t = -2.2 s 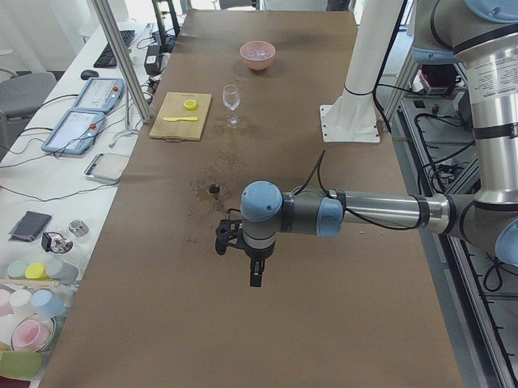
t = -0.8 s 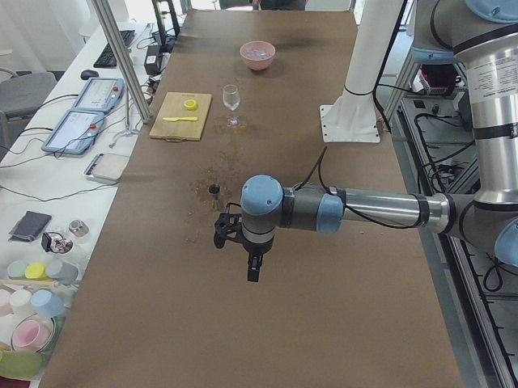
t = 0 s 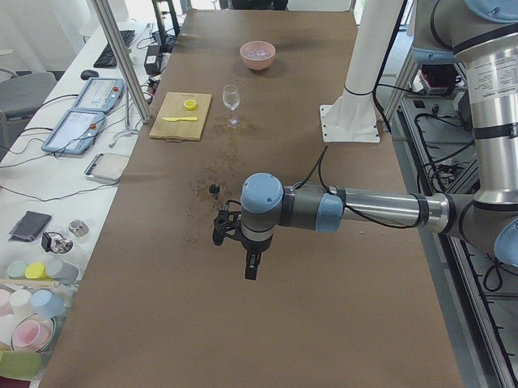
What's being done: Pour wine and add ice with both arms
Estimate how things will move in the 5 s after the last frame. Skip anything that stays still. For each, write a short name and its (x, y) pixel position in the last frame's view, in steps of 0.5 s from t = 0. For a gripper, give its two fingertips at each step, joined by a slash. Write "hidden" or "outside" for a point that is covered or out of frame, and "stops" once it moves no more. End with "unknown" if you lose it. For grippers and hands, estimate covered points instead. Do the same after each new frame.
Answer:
robot's left gripper: (247, 272)/(253, 244) (234, 264)/(243, 237) (210, 247)/(225, 223) (194, 222)/(208, 198) (197, 195)/(205, 169) (202, 179)/(204, 156) (205, 185)/(203, 165) (208, 181)/(203, 164) (207, 189)/(200, 173) (210, 199)/(203, 183) (214, 204)/(207, 188)

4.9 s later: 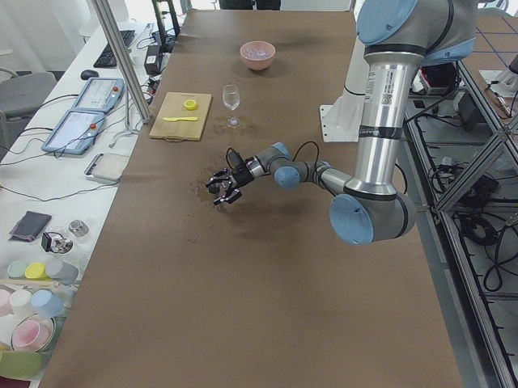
small metal jigger: (215, 196) (215, 196) (215, 196) (215, 196) (215, 196) (213, 195) (210, 194) (208, 184) (207, 164) (206, 144) (215, 119)
robot's left gripper: (214, 203)/(207, 187) (216, 207)/(209, 191) (214, 206)/(208, 191) (211, 207)/(207, 197) (211, 208)/(207, 200) (210, 206)/(208, 200) (209, 203)/(207, 199) (208, 195)/(206, 191) (204, 170)/(203, 166) (201, 148)/(201, 144) (211, 124)/(212, 120)

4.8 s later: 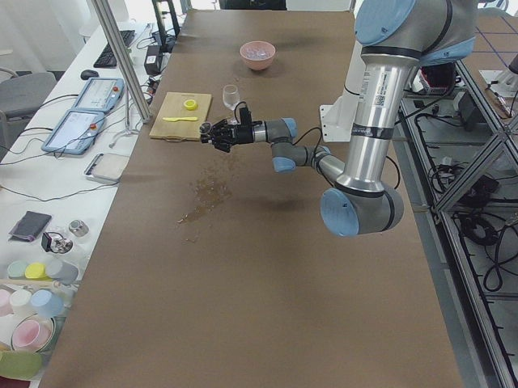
small metal jigger: (206, 133) (226, 101) (236, 92) (245, 85) (242, 85) (239, 84) stops
robot's left gripper: (203, 138)/(203, 134) (223, 109)/(224, 105) (239, 91)/(242, 88) (244, 92)/(248, 90) (239, 96)/(242, 93) (237, 93)/(241, 90) (237, 91)/(240, 89) (237, 95)/(240, 92) (237, 96)/(240, 94) stops

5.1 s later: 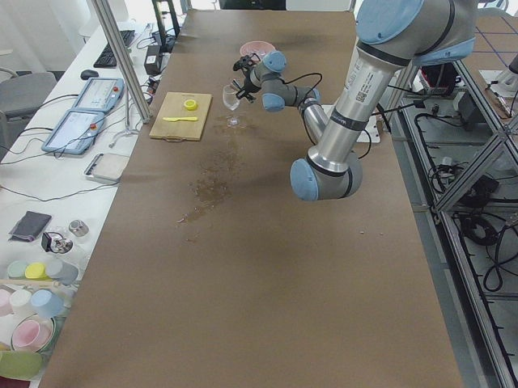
small metal jigger: (236, 86) (236, 86) (236, 85) (235, 85) (235, 86) (235, 86) (234, 84) (231, 81) (221, 74) (210, 75) (201, 84)
robot's left gripper: (239, 99)/(242, 97) (238, 98)/(241, 96) (239, 98)/(241, 96) (239, 98)/(242, 96) (239, 100)/(242, 98) (239, 101)/(242, 99) (239, 100)/(242, 99) (236, 96)/(239, 94) (225, 85)/(229, 83) (214, 88)/(216, 85) (202, 95)/(203, 90)

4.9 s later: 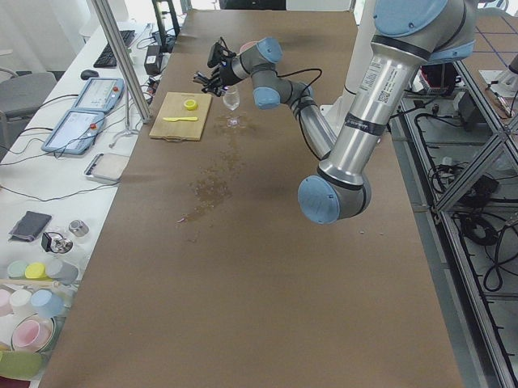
small metal jigger: (202, 80) (198, 103) (194, 126) (194, 156) (194, 177) (196, 189) (198, 200) (199, 207) (201, 211) (202, 215) (202, 215)
robot's left gripper: (204, 92)/(206, 88) (195, 111)/(194, 106) (192, 138)/(190, 134) (191, 174)/(189, 170) (194, 198)/(191, 194) (198, 207)/(195, 203) (198, 212)/(195, 209) (199, 220)/(195, 213) (202, 224)/(194, 213) (203, 222)/(194, 206) (202, 215)/(196, 197)

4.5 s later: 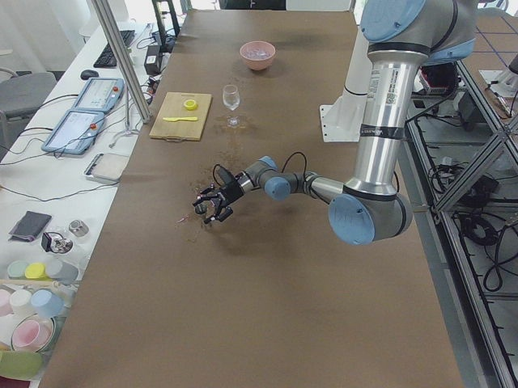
robot's left gripper: (203, 222)/(194, 206) (202, 215)/(196, 197) (208, 216)/(206, 197) (213, 213)/(215, 194) (207, 228)/(216, 207) (212, 250)/(227, 228) (241, 281)/(252, 253) (256, 278)/(260, 248) stops

